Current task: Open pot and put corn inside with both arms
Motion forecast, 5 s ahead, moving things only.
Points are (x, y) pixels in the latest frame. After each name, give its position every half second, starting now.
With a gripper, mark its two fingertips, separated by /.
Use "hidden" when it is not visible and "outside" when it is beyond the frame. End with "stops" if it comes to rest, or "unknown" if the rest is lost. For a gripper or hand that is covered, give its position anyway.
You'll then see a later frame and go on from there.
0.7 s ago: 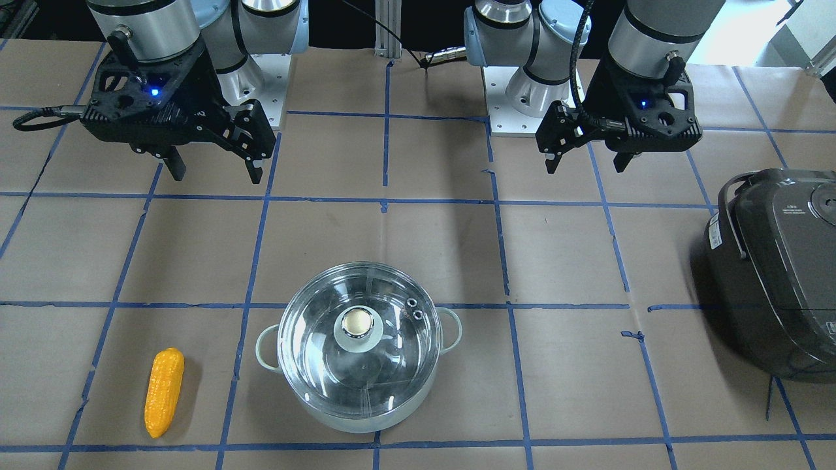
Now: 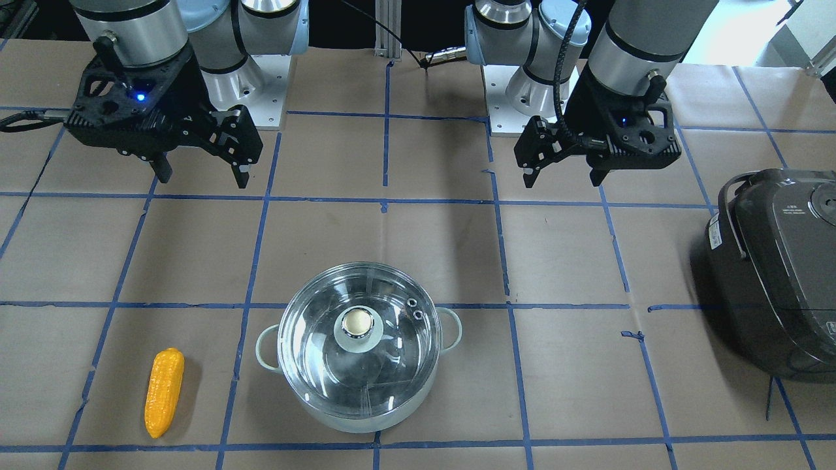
glass pot lid: (359, 338) (359, 338) (359, 338) (359, 338) (421, 331) (492, 322) (564, 313) (602, 339) (606, 360) (589, 375) (589, 375)
yellow corn cob: (163, 392) (163, 392) (163, 392) (163, 392) (216, 377) (278, 360) (340, 343) (359, 354) (366, 359) stops
robot's left gripper: (586, 184)/(525, 186) (500, 231)/(438, 233) (406, 304)/(344, 309) (376, 331)/(318, 339) (365, 331)/(331, 335) (406, 292)/(370, 294) (599, 308)/(562, 306) (648, 337)/(617, 334) (622, 370)/(594, 368) (614, 374)/(587, 372) (625, 364)/(581, 361)
robot's right gripper: (236, 185)/(166, 180) (173, 269)/(111, 259) (170, 384)/(123, 377) (189, 392)/(150, 388) (177, 383)/(155, 382) (197, 339)/(171, 338) (361, 336)/(337, 337) (382, 356)/(361, 356) (384, 352)/(344, 352) (349, 281)/(287, 278) (258, 172)/(192, 167)

